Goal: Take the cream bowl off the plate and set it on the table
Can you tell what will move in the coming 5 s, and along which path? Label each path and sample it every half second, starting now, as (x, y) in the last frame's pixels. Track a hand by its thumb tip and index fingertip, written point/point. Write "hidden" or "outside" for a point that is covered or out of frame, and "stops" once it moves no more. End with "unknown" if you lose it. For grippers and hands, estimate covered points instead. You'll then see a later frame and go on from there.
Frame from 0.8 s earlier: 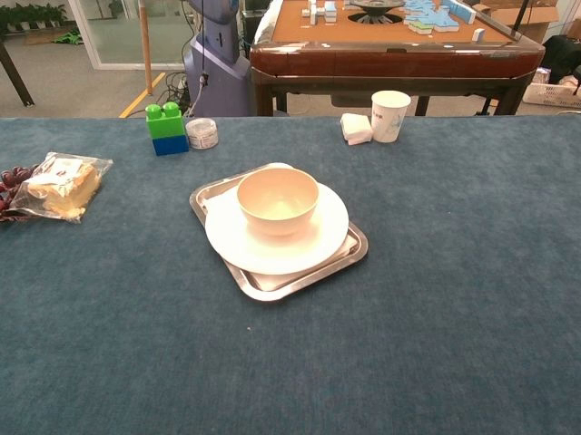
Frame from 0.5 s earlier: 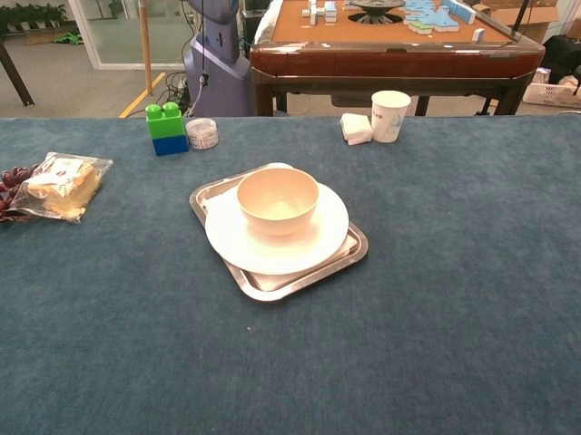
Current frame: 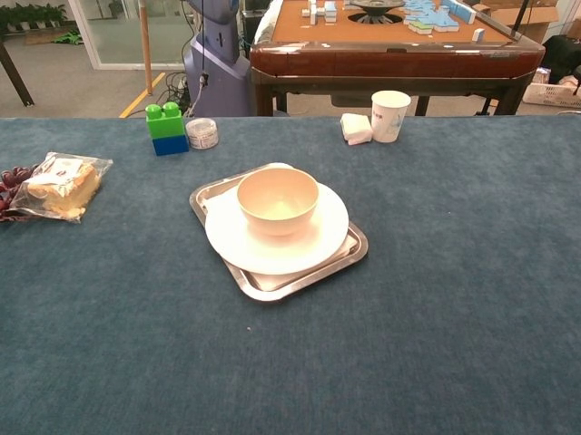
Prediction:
white five-fingered robot hand: outside (4, 224)/(41, 170) (142, 210)/(165, 169) (209, 227)/(230, 187) (228, 218)/(245, 183) (233, 224)/(249, 191) (245, 232)/(260, 199) (257, 238)/(270, 207) (265, 236)/(273, 214) (270, 230)/(271, 218) (273, 228)/(272, 219)

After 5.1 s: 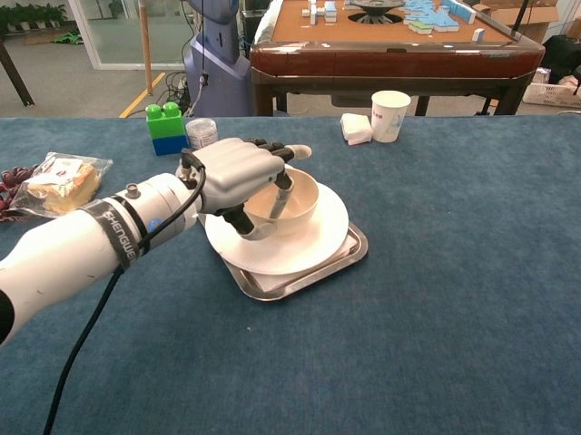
cream bowl: (278, 201) (263, 195) (259, 187) (239, 169) (184, 156) (122, 171) (93, 197) (95, 211) (88, 219) stops
white five-fingered robot hand: (274, 227)/(272, 219) (274, 228)/(265, 220) (273, 221)/(261, 213) (254, 203)/(241, 196) (202, 190)/(187, 183) (138, 205)/(123, 196) (109, 227)/(93, 217) (109, 239)/(93, 230) (97, 242)/(100, 227) (78, 233)/(107, 206) (20, 216)/(49, 185)

